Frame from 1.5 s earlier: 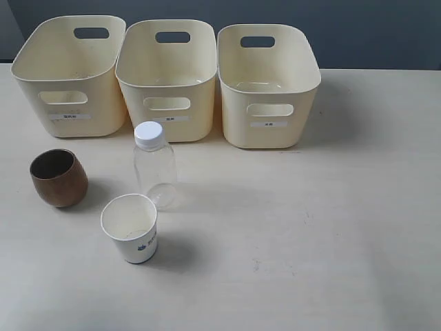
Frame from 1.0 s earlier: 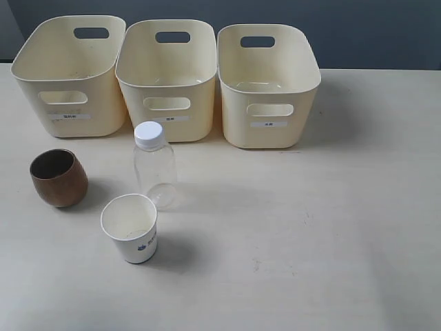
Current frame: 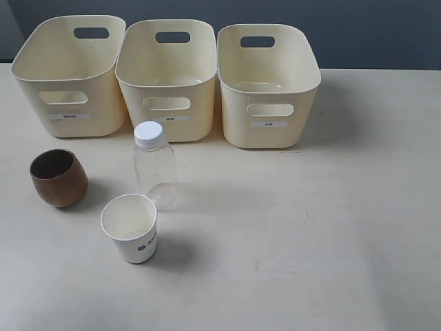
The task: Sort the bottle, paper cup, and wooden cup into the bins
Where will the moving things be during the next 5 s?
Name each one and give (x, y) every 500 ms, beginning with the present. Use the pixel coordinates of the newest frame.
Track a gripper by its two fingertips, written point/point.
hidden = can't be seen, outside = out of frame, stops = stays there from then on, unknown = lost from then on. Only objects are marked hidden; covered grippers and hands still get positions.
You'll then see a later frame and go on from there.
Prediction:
black robot gripper: outside outside outside (293, 71)/(293, 61) (210, 87)/(207, 77) (162, 102)/(165, 90) (139, 118)/(154, 102) (122, 130)/(148, 112) (115, 137)/(150, 121) (119, 144)/(151, 128) (124, 149)/(154, 133)

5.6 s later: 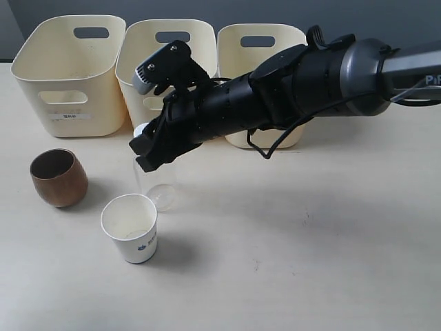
clear plastic bottle with white cap: (154, 168) (145, 144) (89, 46) (69, 27) (75, 45) (79, 54) (79, 57) hidden (80, 88) (78, 92) (78, 92)
black robot gripper: (132, 147)/(150, 139) (123, 124)/(141, 116) (66, 31)/(89, 28) (43, 10)/(68, 8) (49, 25)/(73, 22) (56, 38)/(80, 34) (56, 41)/(82, 36) (47, 42)/(83, 34) (40, 48)/(78, 41) (87, 104)/(130, 115) (96, 156)/(133, 153)

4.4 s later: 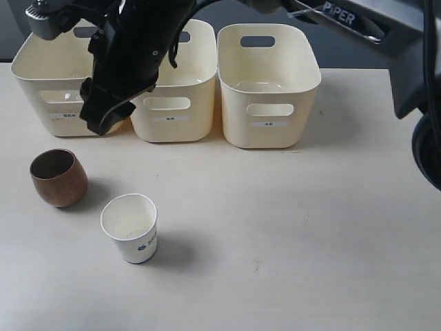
white paper cup: (131, 228) (131, 228) (131, 228) (131, 228) (131, 228) (136, 225) (146, 127) (156, 29) (175, 68) (170, 95) (170, 100)
black robot gripper: (85, 93)/(130, 107) (94, 145)/(132, 145) (103, 197)/(135, 184) (112, 250)/(138, 222) (122, 259)/(143, 231) (134, 239)/(143, 221) (140, 142)/(153, 123) (146, 45)/(164, 25) (165, 74)/(184, 58) (154, 89)/(189, 66) (66, 57)/(110, 51)

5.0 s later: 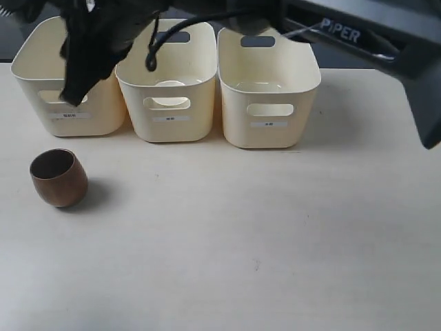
brown wooden cup: (59, 178) (59, 178) (59, 178) hidden (59, 178) (59, 178) (60, 177) (66, 174) (93, 124) (163, 51) (228, 51)
black robot gripper: (66, 57)/(110, 51) (53, 127)/(93, 110) (40, 197)/(76, 169) (44, 218)/(76, 185) (38, 212)/(72, 181) (36, 197)/(69, 166) (54, 204)/(79, 169) (59, 197)/(80, 166) (85, 144)/(105, 114) (154, 67)/(174, 38) (216, 63)/(239, 39)

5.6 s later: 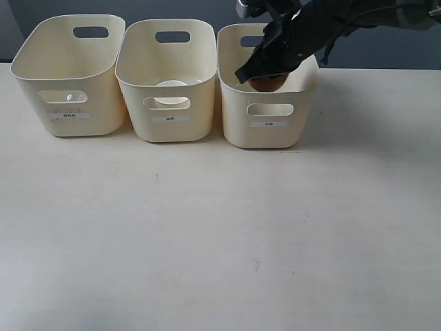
brown wooden cup: (268, 72) (265, 85) (258, 91) (251, 87) (244, 82) (239, 79) stops
black robot gripper: (254, 80)/(277, 61) (250, 90)/(275, 72) (241, 88)/(280, 68) (303, 83)/(328, 67) (365, 78)/(376, 67) (415, 74)/(415, 66) outside outside outside outside outside

